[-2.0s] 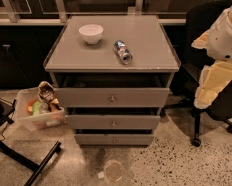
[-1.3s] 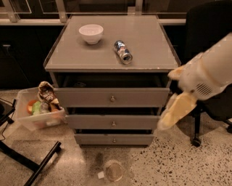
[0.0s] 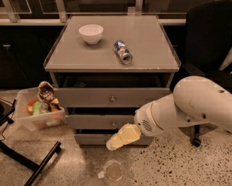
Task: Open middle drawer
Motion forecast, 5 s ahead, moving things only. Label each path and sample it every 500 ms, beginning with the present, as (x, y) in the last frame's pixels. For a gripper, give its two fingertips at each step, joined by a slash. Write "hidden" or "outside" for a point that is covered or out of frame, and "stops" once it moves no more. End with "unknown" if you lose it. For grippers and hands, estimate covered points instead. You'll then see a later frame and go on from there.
robot gripper: (109, 147)/(116, 136) (112, 141)/(117, 133) (114, 135)/(118, 130) (115, 129)/(118, 127) (116, 123)/(119, 122) (117, 119)/(119, 119) (120, 117)/(122, 117) (127, 113)/(129, 115) (133, 112)/(134, 114) stops

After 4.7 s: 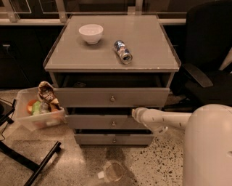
gray drawer with round knob: (113, 118) (113, 119) (113, 120) (113, 121) (113, 123) (113, 125) (112, 127) (112, 129) (112, 130) (112, 132) (112, 134)
robot gripper: (132, 112)/(133, 114) (133, 113)/(134, 116) (133, 114)/(134, 117) (135, 116)/(135, 119) (136, 120)/(137, 122) (137, 123)/(138, 126) (138, 126)/(139, 129) (138, 130)/(140, 132) (138, 133)/(140, 136) (135, 138)/(136, 138) (132, 142)/(133, 141)

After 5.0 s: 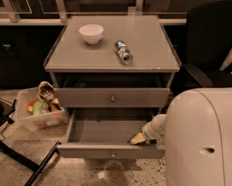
robot gripper: (132, 142)/(133, 141) (130, 144)/(132, 142) (130, 145)/(132, 143) (131, 147)/(132, 145) (131, 148)/(133, 146) (130, 147)/(132, 145) (128, 142)/(131, 142) (130, 139)/(134, 137) (131, 142)/(135, 141) (132, 145)/(136, 144) (133, 147)/(136, 146)

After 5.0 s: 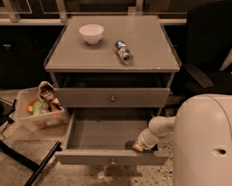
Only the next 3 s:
robot gripper: (133, 147)/(136, 146) (132, 150)/(136, 149) (132, 153)/(136, 152) (132, 156)/(136, 155) stops

